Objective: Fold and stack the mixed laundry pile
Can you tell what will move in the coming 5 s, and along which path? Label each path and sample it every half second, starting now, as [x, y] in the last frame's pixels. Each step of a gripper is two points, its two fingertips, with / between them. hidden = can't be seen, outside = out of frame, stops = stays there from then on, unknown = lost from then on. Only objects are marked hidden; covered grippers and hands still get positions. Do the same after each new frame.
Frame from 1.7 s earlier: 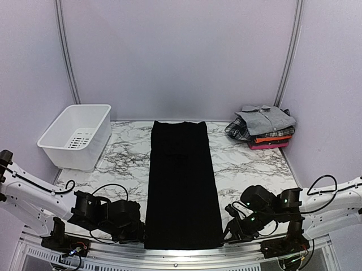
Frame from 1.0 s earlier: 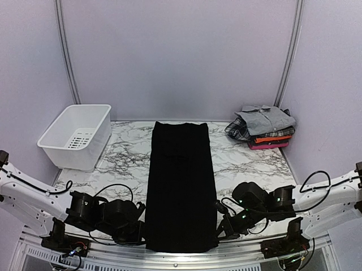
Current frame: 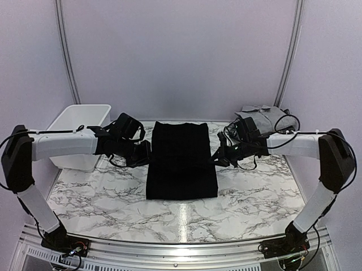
black t-shirt: [182, 163] [182, 160] [182, 158] [182, 158] [182, 158] [181, 158] [180, 160] [180, 160] [179, 160] [178, 162] [177, 180]
robot's left gripper: [154, 161]/[154, 161] [157, 148]/[157, 148] [145, 152]/[155, 147] [149, 175]/[158, 172] [144, 193]/[150, 192] [143, 187]/[153, 184] [148, 192]/[148, 192] [145, 204]/[145, 204] [143, 171]/[143, 171] [150, 156]/[150, 156] [141, 179]/[141, 179]
robot's right gripper: [209, 162]/[209, 162] [206, 150]/[206, 150] [208, 149]/[215, 153] [206, 166]/[210, 168] [214, 189]/[216, 190] [211, 184]/[217, 186] [213, 191]/[213, 191] [214, 203]/[214, 203] [215, 169]/[215, 169] [204, 157]/[204, 157] [209, 178]/[209, 178]

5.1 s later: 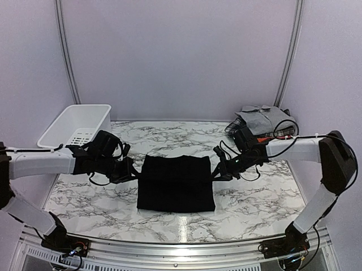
black t-shirt: [176, 185] [178, 177] [178, 171] [177, 168] [177, 167] [177, 167] [178, 165] [182, 163] stops
robot's left gripper: [139, 176]/[139, 176] [142, 158]/[142, 158] [142, 151]/[142, 151] [145, 143]/[145, 143] [143, 149]/[146, 147] [148, 142]/[157, 137] [153, 153]/[161, 147] [140, 148]/[150, 141] [165, 164]/[177, 159] [148, 178]/[162, 173] [165, 150]/[181, 161]
robot's right gripper: [210, 179]/[210, 179] [213, 162]/[213, 162] [208, 151]/[208, 151] [208, 145]/[208, 145] [205, 144]/[208, 146] [200, 130]/[205, 134] [191, 151]/[193, 153] [198, 137]/[202, 142] [181, 168]/[186, 173] [194, 179]/[198, 184] [226, 157]/[230, 163]

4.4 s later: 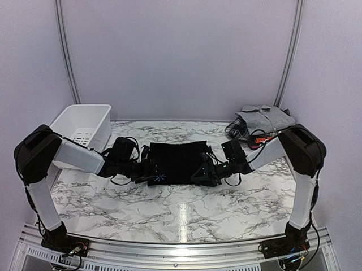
black t-shirt: [180, 164] [181, 164] [181, 164] [182, 169] [184, 197] [184, 203] [184, 202] [183, 201] [183, 200] [184, 200] [186, 200]
robot's left gripper: [152, 178]/[165, 172] [158, 152]/[176, 161] [179, 159]/[190, 171] [188, 172]/[194, 183] [190, 209]/[196, 220] [191, 198]/[198, 211] [200, 207]/[206, 221] [196, 207]/[203, 221] [211, 209]/[215, 226] [218, 220]/[219, 224] [223, 216]/[223, 217]
robot's right gripper: [192, 178]/[196, 183] [223, 157]/[227, 163] [217, 143]/[220, 146] [206, 145]/[209, 147] [203, 166]/[207, 168] [219, 170]/[223, 171] [219, 182]/[221, 182] [216, 167]/[218, 168] [225, 170]/[231, 173] [228, 191]/[236, 199] [217, 197]/[225, 208]

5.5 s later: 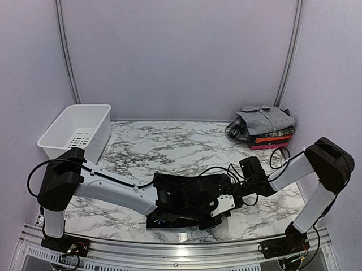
black t-shirt: [188, 200] [198, 194] [236, 170] [261, 140] [207, 180] [202, 182] [199, 186] [192, 197] [191, 199] stops
robot's left gripper: [225, 215]/[225, 216] [208, 187]/[220, 212] [171, 179]/[190, 196] [142, 165]/[163, 176] [120, 154]/[141, 157] [134, 168]/[154, 170] [161, 182]/[175, 184] [152, 172]/[161, 173] [161, 175]/[169, 176] [163, 178]/[169, 180] [158, 167]/[163, 167]
robot's right gripper: [206, 196]/[211, 203] [214, 191]/[214, 191] [250, 162]/[250, 162] [251, 129]/[252, 129] [178, 189]/[186, 184] [204, 150]/[213, 151] [196, 205]/[203, 204] [223, 176]/[230, 176] [231, 195]/[239, 195] [227, 192]/[231, 193] [227, 191]/[231, 192]

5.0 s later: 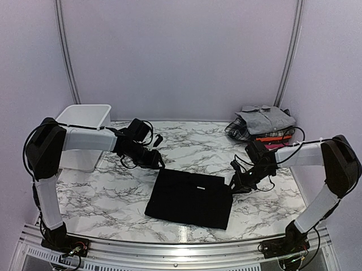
black t-shirt: [191, 199] [191, 199] [190, 198] [189, 196] [188, 192] [187, 188] [184, 187] stops
robot's left gripper: [158, 167]/[164, 167] [160, 173]/[166, 174] [162, 172]/[162, 172] [155, 168]/[155, 168] [151, 170]/[151, 170] [149, 170]/[149, 170] [146, 170]/[147, 170] [158, 158]/[171, 166] [207, 192]/[211, 202] [212, 204]/[213, 205] [213, 200]/[213, 200]
robot's right gripper: [227, 191]/[231, 192] [228, 189]/[231, 190] [228, 187]/[228, 187] [226, 175]/[226, 175] [219, 172]/[219, 172] [217, 162]/[217, 162] [212, 168]/[218, 168] [224, 156]/[234, 159] [229, 180]/[237, 186] [227, 188]/[237, 198] [215, 187]/[223, 199]

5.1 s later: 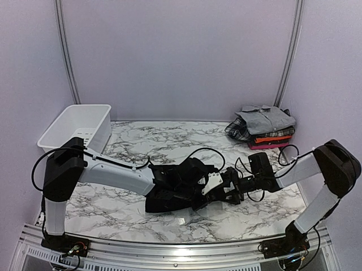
black t-shirt: [184, 187] [184, 187] [187, 185] [199, 171] [219, 146] [234, 132] [242, 118] [254, 114] [264, 119] stops
robot's left gripper: [214, 198]/[214, 198] [213, 199]/[213, 199] [199, 179]/[211, 197] [172, 172]/[191, 186] [167, 180]/[187, 191] [169, 184]/[188, 196] [170, 185]/[189, 197] [170, 186]/[189, 198] [169, 184]/[188, 194] [168, 183]/[187, 192] [158, 157]/[179, 162]
robot's right gripper: [212, 186]/[219, 199] [205, 184]/[208, 193] [205, 188]/[205, 188] [217, 160]/[217, 160] [232, 130]/[232, 130] [246, 118]/[246, 118] [250, 103]/[250, 103] [274, 100]/[274, 100] [281, 115]/[285, 115] [287, 104]/[298, 107] [281, 101]/[292, 105]

